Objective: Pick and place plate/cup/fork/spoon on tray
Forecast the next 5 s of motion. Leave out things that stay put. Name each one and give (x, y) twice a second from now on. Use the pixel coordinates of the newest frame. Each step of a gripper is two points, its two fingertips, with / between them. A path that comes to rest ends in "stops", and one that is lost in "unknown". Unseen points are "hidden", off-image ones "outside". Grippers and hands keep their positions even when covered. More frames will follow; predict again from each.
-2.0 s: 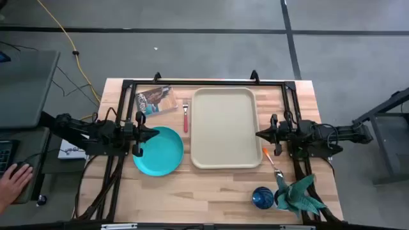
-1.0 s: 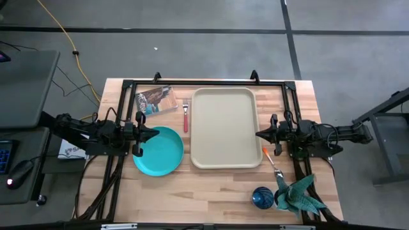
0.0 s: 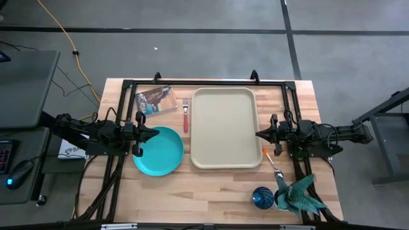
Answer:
robot's left gripper: (159, 133)/(159, 133) (159, 133)/(159, 133) (159, 133)/(159, 133) (159, 133)/(159, 133) (157, 131)/(157, 131) (160, 119)/(160, 120) (175, 121)/(177, 130) (189, 129)/(185, 139) (203, 121)/(203, 121) (192, 95)/(192, 95) (188, 98)/(188, 98)
robot's right gripper: (256, 134)/(256, 134) (256, 134)/(256, 134) (256, 134)/(256, 134) (256, 134)/(256, 134) (256, 134)/(256, 134) (256, 134)/(256, 134) (256, 134)/(256, 134) (256, 134)/(256, 134) (256, 134)/(256, 134) (273, 113)/(273, 113) (241, 126)/(241, 126)

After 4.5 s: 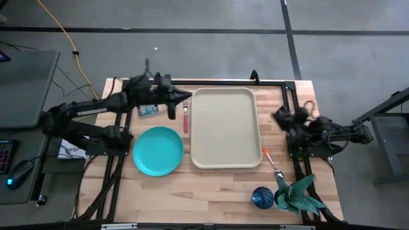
beige tray: (226, 128) (226, 128) (226, 128) (226, 128) (227, 126) (225, 121) (222, 119) (218, 120) stops
turquoise plate: (158, 151) (158, 151) (158, 151) (158, 151) (158, 151) (158, 151) (156, 153) (153, 157) (151, 160) stops
robot's left gripper: (192, 95)/(192, 95) (188, 98)/(188, 98) (206, 108)/(206, 108) (216, 107)/(216, 107) (206, 111)/(206, 111) (197, 119)/(197, 119) (198, 135)/(198, 135) (215, 151)/(215, 151) (225, 130)/(225, 130) (195, 110)/(195, 110) (167, 123)/(164, 131)
robot's right gripper: (273, 113)/(273, 113) (241, 126)/(241, 126) (237, 157)/(237, 157) (233, 161)/(233, 161) (236, 159)/(236, 159) (248, 147)/(248, 147) (255, 134)/(255, 134) (251, 118)/(251, 118) (252, 103)/(252, 103) (251, 109)/(251, 109) (249, 109)/(249, 109)

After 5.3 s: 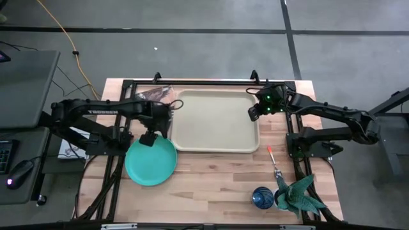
turquoise plate: (151, 160) (151, 160) (151, 160) (150, 162) (149, 164) (150, 167) (165, 162) (199, 131) (222, 112) (220, 115) (220, 115)
robot's left gripper: (161, 127)/(158, 136) (160, 133)/(157, 142) (158, 135)/(155, 143) (157, 138)/(155, 142) (157, 142)/(157, 142) (155, 144)/(155, 144) (170, 136)/(170, 136) (192, 105)/(192, 105) (206, 95)/(206, 95) (199, 101)/(199, 101) (199, 109)/(199, 109)
robot's right gripper: (249, 109)/(249, 109) (250, 108)/(250, 108) (250, 108)/(250, 108) (250, 108)/(250, 108) (250, 108)/(250, 108) (250, 108)/(250, 108) (249, 110)/(249, 110) (239, 105)/(239, 105) (251, 89)/(251, 89) (258, 83)/(258, 83) (251, 86)/(251, 86)

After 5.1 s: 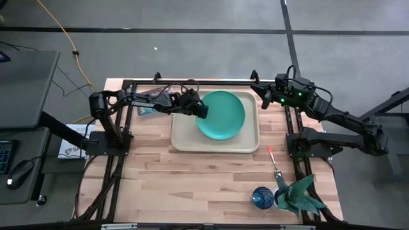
robot's left gripper: (199, 109)/(199, 109) (198, 110)/(199, 111) (196, 109)/(200, 110) (196, 97)/(200, 100) (191, 93)/(192, 99) (181, 104)/(179, 110) stops
robot's right gripper: (251, 86)/(251, 86) (251, 87)/(251, 87) (251, 87)/(251, 87) (251, 87)/(251, 87) (249, 86)/(249, 86) (242, 100)/(241, 95) (236, 110)/(235, 103) (258, 162)/(260, 155) (262, 189)/(266, 183) (261, 194)/(265, 186) (261, 192)/(263, 187)

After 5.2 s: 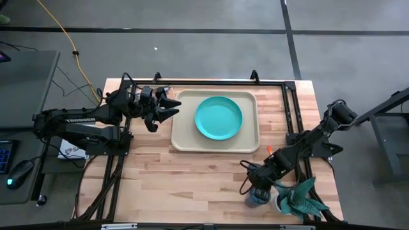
blue translucent cup: (258, 196) (243, 173) (259, 184) (266, 190) (268, 194) (269, 198) (266, 199) (260, 199) (254, 196) (248, 184) (245, 180)
plant in white pot: (298, 200) (267, 166) (279, 170) (286, 174) (289, 179) (289, 183) (283, 181) (283, 179) (282, 176) stops
robot's right gripper: (260, 188)/(260, 188) (247, 166)/(247, 166) (257, 171)/(257, 171) (272, 182)/(272, 182) (271, 187)/(271, 187) (269, 189)/(269, 189) (270, 189)/(270, 189) (261, 193)/(261, 193) (252, 187)/(252, 186) (249, 175)/(249, 175) (248, 174)/(249, 174)

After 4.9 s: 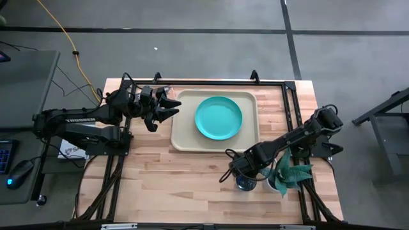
blue translucent cup: (245, 180) (245, 180) (245, 179) (245, 178) (245, 178) (245, 178) (245, 178) (244, 176) (243, 132) (252, 104) (248, 97)
robot's right gripper: (248, 174)/(248, 174) (248, 175)/(249, 173) (243, 172)/(245, 166) (247, 178)/(250, 170) (237, 171)/(241, 160) (242, 171)/(241, 159) (243, 174)/(240, 165) (240, 168)/(240, 168) (243, 126)/(243, 126) (256, 98)/(256, 98) (251, 93)/(251, 93)

